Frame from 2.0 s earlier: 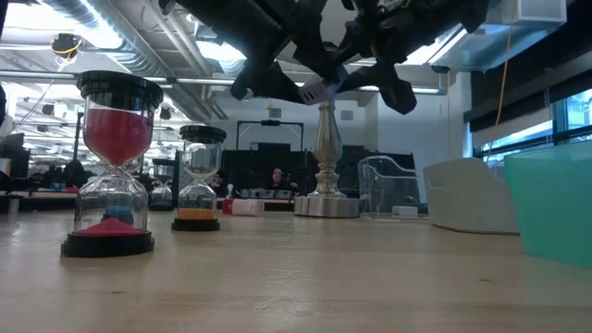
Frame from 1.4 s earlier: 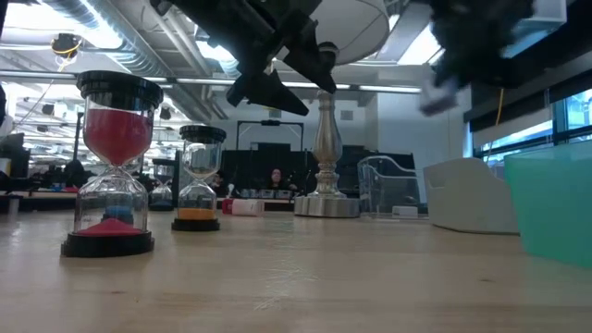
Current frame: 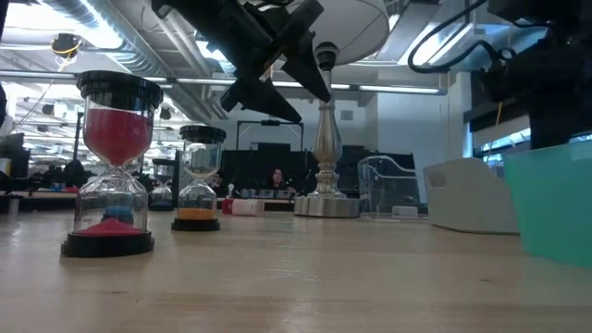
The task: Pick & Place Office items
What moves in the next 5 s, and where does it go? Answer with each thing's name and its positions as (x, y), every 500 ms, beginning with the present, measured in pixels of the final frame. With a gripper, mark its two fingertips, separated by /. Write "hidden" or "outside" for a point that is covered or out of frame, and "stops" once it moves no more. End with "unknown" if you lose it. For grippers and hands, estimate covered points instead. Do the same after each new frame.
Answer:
robot's left gripper: (301, 120)/(328, 101) (300, 121)/(328, 101) (297, 123)/(325, 106) (230, 173)/(260, 163) (168, 172)/(202, 173) (175, 117)/(209, 106) (137, 64)/(146, 36) (106, 83)/(105, 70) (91, 117)/(85, 116) (85, 124)/(80, 124) (92, 122)/(90, 122)
robot's right gripper: (536, 166)/(541, 170) (522, 165)/(527, 169) (513, 143)/(521, 154) (490, 117)/(498, 129) (479, 118)/(487, 127) (477, 118)/(486, 127) (469, 113)/(480, 124) (451, 101)/(464, 117) (449, 100)/(463, 116) (452, 98)/(471, 118) (453, 93)/(470, 114)

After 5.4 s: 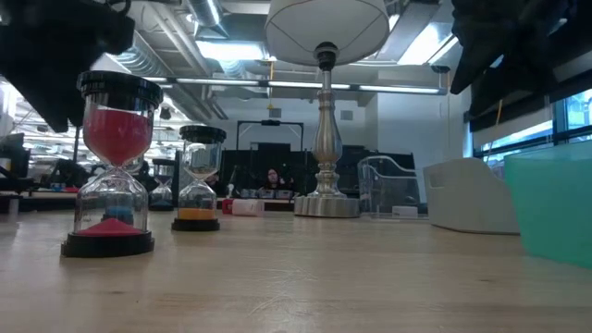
red sand hourglass: (115, 165) (115, 165) (115, 165) (115, 165) (115, 165) (115, 165) (115, 165) (117, 166) (120, 167) (213, 145) (339, 138)
robot's left gripper: (66, 133)/(86, 129) (99, 125)/(133, 105) (127, 92)/(148, 43) (157, 86)/(162, 28) (187, 31)/outside (107, 83)/(3, 59) (139, 100)/(57, 75) (167, 122)/(111, 92) (176, 124)/(141, 98) (224, 108)/(210, 84) (395, 107)/(415, 88)

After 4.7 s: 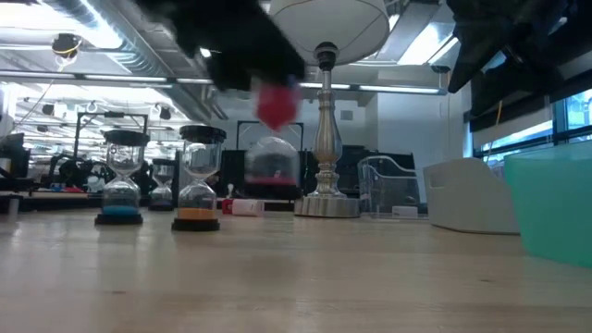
red sand hourglass: (275, 130) (382, 143) (411, 160) (407, 172) (421, 177) (426, 179) stops
orange sand hourglass: (199, 179) (199, 179) (199, 179) (199, 179) (199, 179) (199, 179) (199, 179) (199, 179) (199, 179) (199, 179) (239, 134)
robot's left gripper: (303, 100)/(306, 78) (416, 110)/(441, 93) (412, 130)/(439, 116) (416, 136)/(445, 121) (405, 96)/(443, 63) (260, 39)/(263, 21) (210, 66)/(205, 44) (210, 104)/(207, 87) (213, 141)/(213, 131) (214, 154)/(214, 145) (225, 141)/(226, 129)

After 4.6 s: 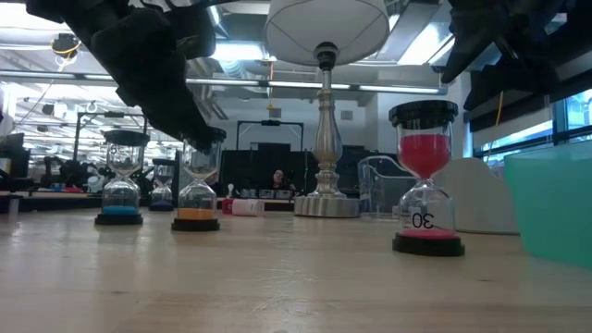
orange sand hourglass: (199, 179) (249, 123) (324, 121) (370, 151) (378, 167) (377, 173) (374, 176) (371, 179) (366, 184) stops
robot's left gripper: (213, 154)/(213, 145) (239, 122)/(242, 104) (331, 86)/(349, 69) (360, 136)/(382, 125) (369, 146)/(392, 134) (369, 145)/(392, 134) (366, 150)/(388, 140) (366, 150)/(387, 142) (368, 136)/(394, 124) (265, 71)/(279, 56) (125, 78)/(140, 73)

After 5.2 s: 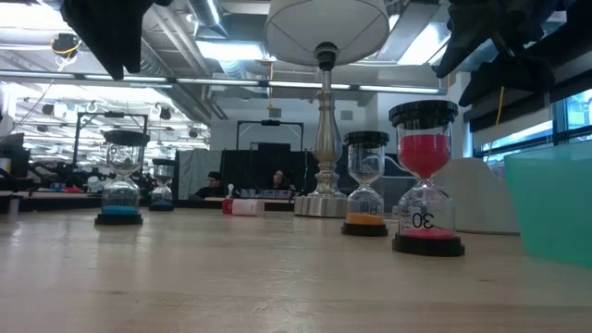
blue sand hourglass: (122, 178) (122, 178) (122, 178) (122, 178) (143, 174) (196, 166) (248, 159) (282, 161) (304, 170) (321, 178) (323, 179)
robot's left gripper: (121, 80)/(137, 75) (124, 91)/(142, 90) (125, 121)/(143, 114) (134, 141)/(150, 134) (136, 161)/(153, 154) (154, 154)/(163, 144) (243, 139)/(247, 127) (319, 139)/(326, 125) (330, 153)/(339, 141) (334, 148)/(344, 137) (286, 76)/(300, 52)

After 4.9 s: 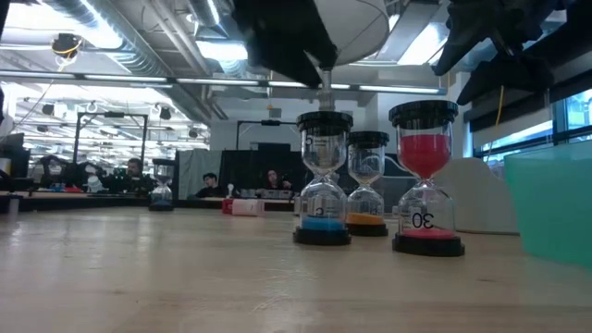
white sand hourglass: hidden hidden hidden hidden hidden hidden hidden hidden (272, 95) (328, 115) (393, 139)
robot's left gripper: (319, 88)/(332, 64) (144, 75)/(155, 55) outside outside outside outside outside (100, 102)/(107, 88) (258, 99)/(273, 84) (307, 113)/(343, 91) (381, 137)/(440, 114)

